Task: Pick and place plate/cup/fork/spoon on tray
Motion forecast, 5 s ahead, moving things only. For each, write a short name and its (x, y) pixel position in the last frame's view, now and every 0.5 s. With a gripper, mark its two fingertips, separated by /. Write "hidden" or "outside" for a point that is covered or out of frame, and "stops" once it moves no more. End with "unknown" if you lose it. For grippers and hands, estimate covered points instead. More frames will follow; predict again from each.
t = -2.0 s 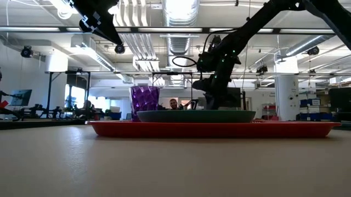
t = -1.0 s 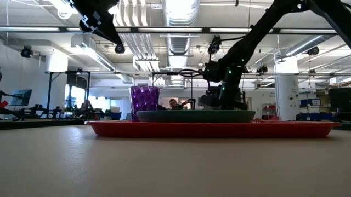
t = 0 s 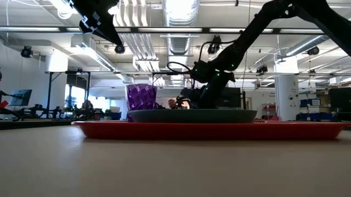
purple faceted cup: (141, 105) (140, 105) (139, 104) (136, 103) (131, 102) stops
fork: (258, 122) (260, 122) (262, 122) (265, 123) (269, 124) stops
robot's left gripper: (120, 43)/(120, 43) (117, 52)/(117, 52) (121, 38)/(121, 38) (120, 37)/(120, 37) (120, 37)/(120, 37) (119, 38)/(119, 38) (104, 24)/(104, 24) outside outside outside (57, 1)/(57, 1)
robot's right gripper: (191, 125)/(191, 125) (192, 116)/(192, 116) (181, 119)/(181, 119) (177, 120)/(177, 120) (175, 120)/(175, 120) (184, 104)/(184, 104) (201, 17)/(201, 17) outside outside outside outside

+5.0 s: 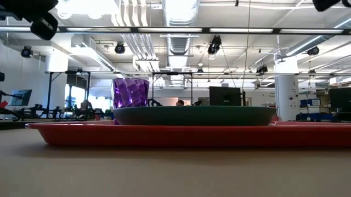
robot's left gripper: (57, 1)/(57, 1) (66, 12)/(66, 12) (76, 22)/(76, 22) (93, 57)/(93, 57) (94, 65)/(94, 65) (95, 71)/(95, 71) (91, 60)/(91, 60) (92, 60)/(92, 60) stops
robot's right gripper: outside outside outside (328, 10)/(326, 11) (291, 46)/(290, 46) (286, 54)/(286, 54) stops

